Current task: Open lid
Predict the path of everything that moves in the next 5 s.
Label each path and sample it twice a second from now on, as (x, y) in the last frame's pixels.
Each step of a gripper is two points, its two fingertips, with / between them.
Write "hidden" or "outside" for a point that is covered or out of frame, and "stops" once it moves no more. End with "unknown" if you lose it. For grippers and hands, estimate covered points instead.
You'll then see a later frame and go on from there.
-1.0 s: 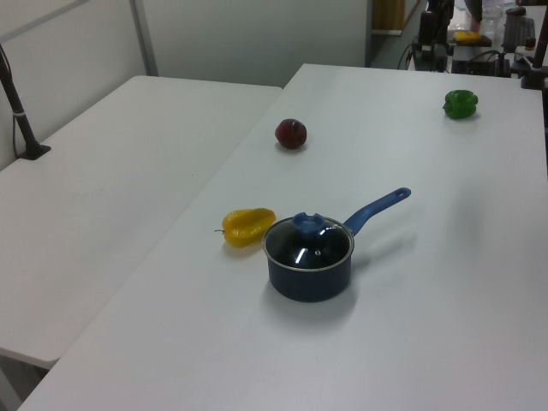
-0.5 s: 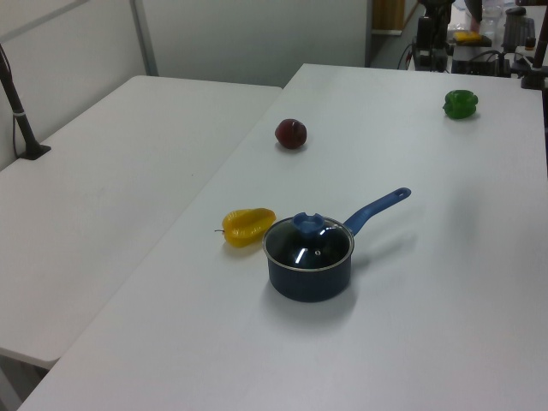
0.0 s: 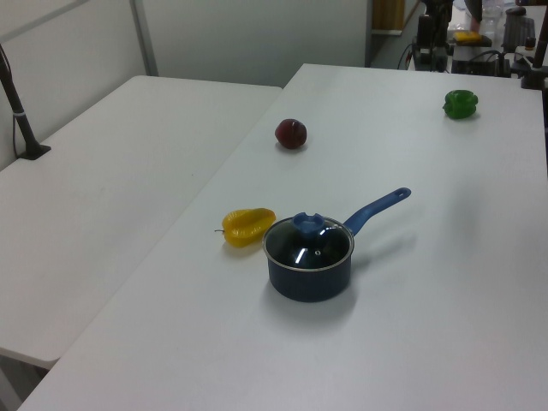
glass lid with blue knob: (308, 241) (308, 241) (308, 241) (308, 241) (308, 241) (308, 241) (308, 241) (308, 241) (308, 241) (308, 241) (309, 230)
gripper: (437, 46)/(424, 63) (437, 46)/(424, 63) (419, 58)/(408, 75) (374, 92)/(368, 112) (340, 144)/(335, 167) (315, 189)/(309, 213) (313, 207)/(307, 233) (311, 209)/(305, 231) (312, 212)/(305, 234) (311, 216)/(305, 233) (310, 209)/(303, 225)

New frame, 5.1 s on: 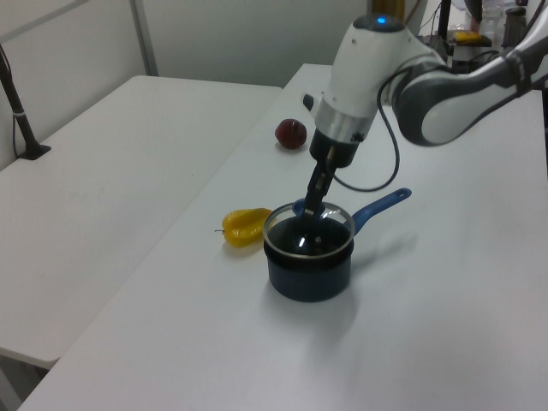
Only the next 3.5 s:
glass lid with blue knob: (309, 228) (320, 180) (340, 150) (351, 160) (351, 170) stops
gripper: (311, 204)/(305, 220) (319, 154)/(309, 167) (349, 127)/(336, 137) (361, 142)/(350, 152) (357, 155)/(346, 164) (358, 146)/(341, 161) (360, 123)/(343, 139) (412, 88)/(400, 109)

